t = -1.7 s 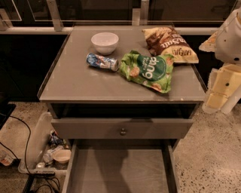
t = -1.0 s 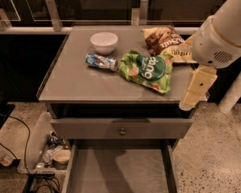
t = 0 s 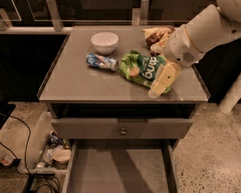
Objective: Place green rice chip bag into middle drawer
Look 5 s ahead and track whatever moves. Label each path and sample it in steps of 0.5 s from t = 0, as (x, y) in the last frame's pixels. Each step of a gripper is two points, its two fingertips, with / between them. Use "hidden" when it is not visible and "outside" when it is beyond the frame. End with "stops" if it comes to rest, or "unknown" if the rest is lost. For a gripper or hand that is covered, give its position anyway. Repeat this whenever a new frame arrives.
green rice chip bag: (147, 71) (147, 71) (147, 71) (147, 71) (147, 71) (147, 71) (146, 73) (146, 74) (146, 74) (150, 74) (170, 75)
robot gripper: (153, 95)/(151, 47) (152, 90)/(151, 46) (148, 87)/(148, 45) (144, 88)/(144, 47) (143, 91)/(143, 50) (143, 91)/(143, 53) (140, 84)/(142, 58) (138, 79)/(142, 63) (139, 78)/(142, 64) (143, 76)/(147, 63) (162, 77)/(166, 63)

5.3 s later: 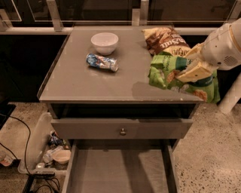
green rice chip bag: (185, 77) (196, 107) (200, 117) (188, 122) (167, 132) (160, 134) (158, 136) (154, 153) (148, 161) (142, 166) (137, 163)
robot gripper: (177, 78)/(181, 64) (186, 105)/(190, 92) (191, 115)/(194, 102) (179, 120)/(183, 107) (160, 130)/(163, 120) (154, 132)/(158, 123) (153, 135)/(156, 126) (148, 150)/(152, 141) (143, 160)/(146, 150) (137, 165)/(140, 156) (133, 162)/(136, 153)

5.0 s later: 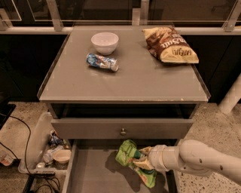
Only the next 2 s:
green rice chip bag: (137, 163) (133, 163) (131, 163) stops
robot gripper: (133, 162)/(136, 153) (130, 162)/(132, 154) (127, 162)/(130, 155) stops

